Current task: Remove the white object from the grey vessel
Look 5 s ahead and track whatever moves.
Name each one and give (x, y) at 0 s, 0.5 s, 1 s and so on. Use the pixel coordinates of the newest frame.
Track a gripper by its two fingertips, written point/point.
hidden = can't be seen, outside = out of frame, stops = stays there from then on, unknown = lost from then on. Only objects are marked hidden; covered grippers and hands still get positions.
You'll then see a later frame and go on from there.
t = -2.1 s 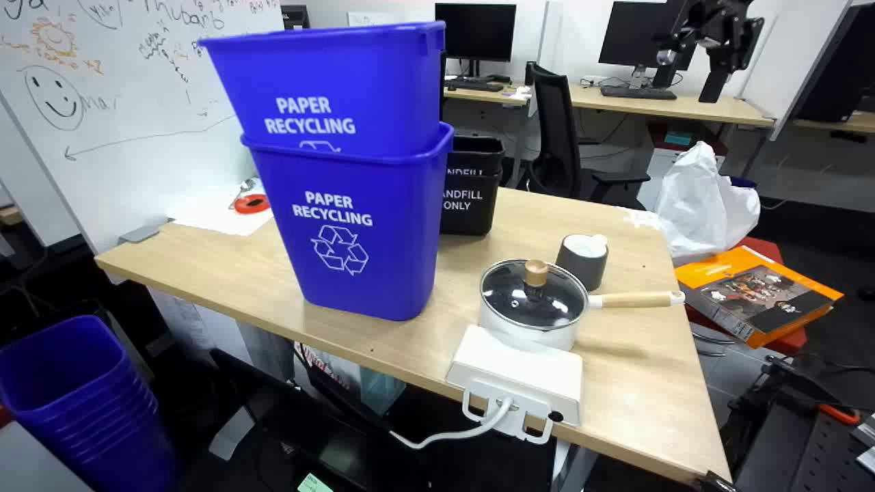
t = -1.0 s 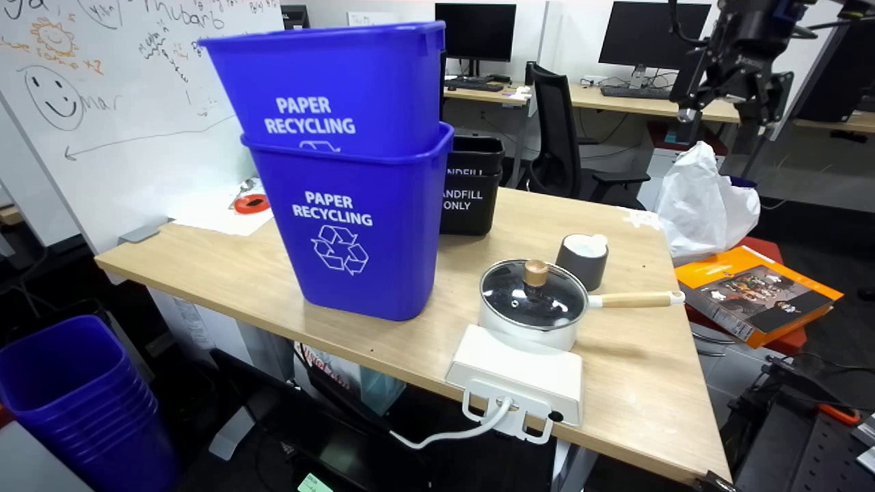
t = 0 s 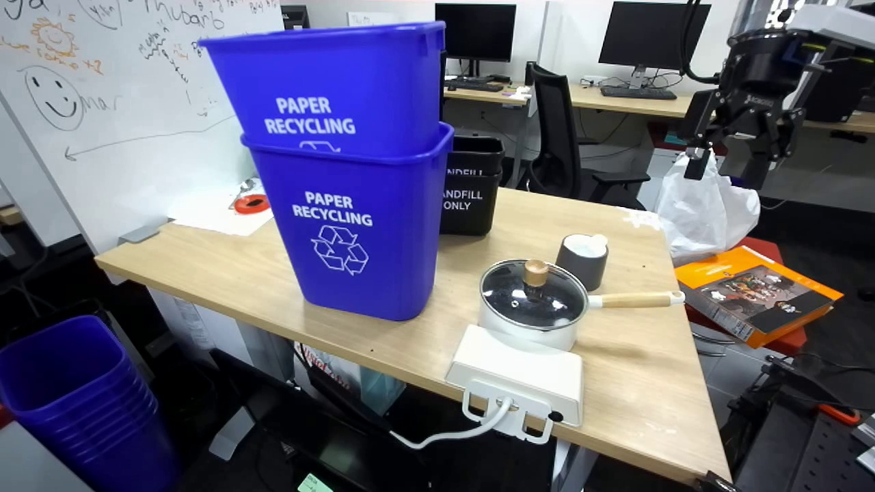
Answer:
gripper: (748, 188)/(695, 180) (734, 189)/(683, 188) (710, 220)/(659, 220) (710, 218)/(659, 218) (690, 217)/(648, 221) (672, 233)/(637, 245) (663, 225)/(628, 236) (663, 225)/(628, 236) (643, 237)/(608, 247) (618, 227)/(588, 238) (618, 227)/(588, 237)

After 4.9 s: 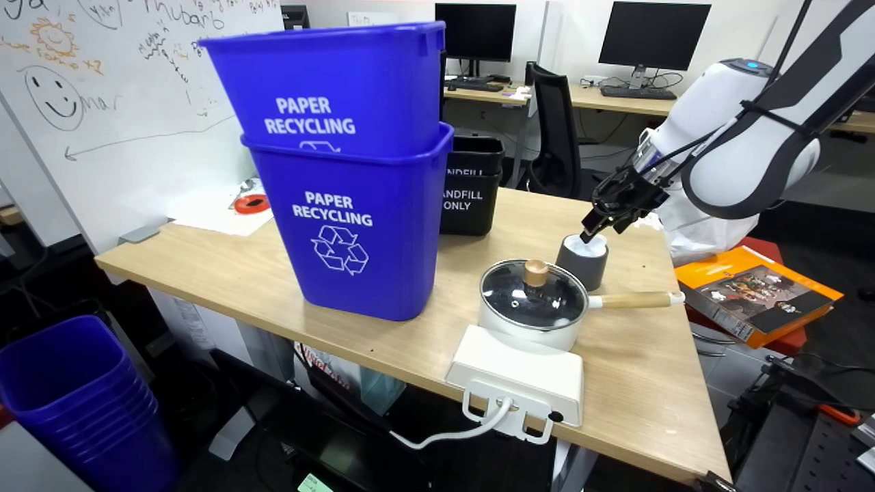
white plastic cup: (584, 253) (584, 253) (582, 252) (580, 250) (577, 247) (576, 248) (569, 247) (562, 235) (554, 222) (546, 204) (569, 193)
dark grey cup: (581, 262) (581, 262) (579, 261) (577, 260) (576, 257) (574, 257) (568, 258) (562, 253) (555, 249) stops
gripper: (615, 230)/(585, 240) (617, 230)/(587, 238) (604, 233)/(584, 239) (597, 240)/(593, 241) (594, 235)/(588, 236) (596, 233)/(580, 237) (586, 233)/(585, 234) (585, 231)/(584, 231) (570, 208)/(569, 208) (561, 181)/(560, 181) (576, 166)/(574, 165)

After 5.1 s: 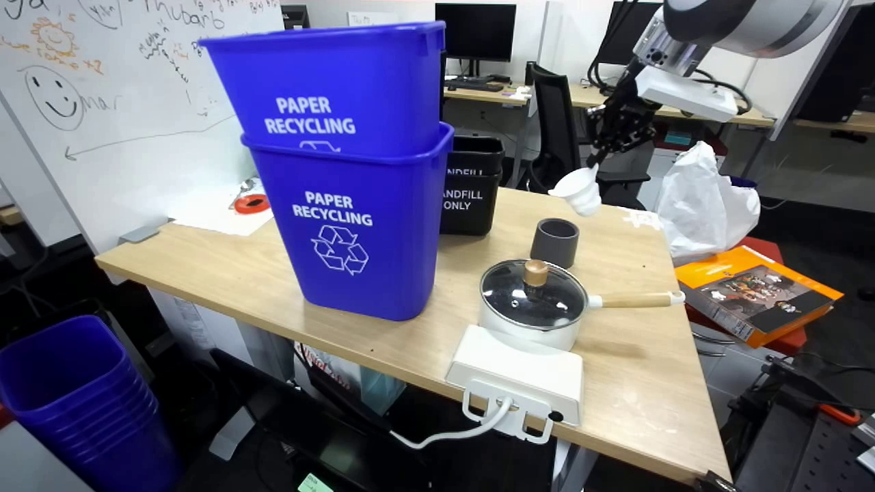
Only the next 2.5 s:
white plastic cup: (577, 191) (635, 231) (644, 271) (620, 283) (616, 278) (612, 273)
gripper: (593, 165)/(592, 165) (654, 208)/(653, 208) (658, 236)/(657, 236) (632, 265)/(630, 265) (625, 267)/(605, 265) (632, 257)/(599, 254)

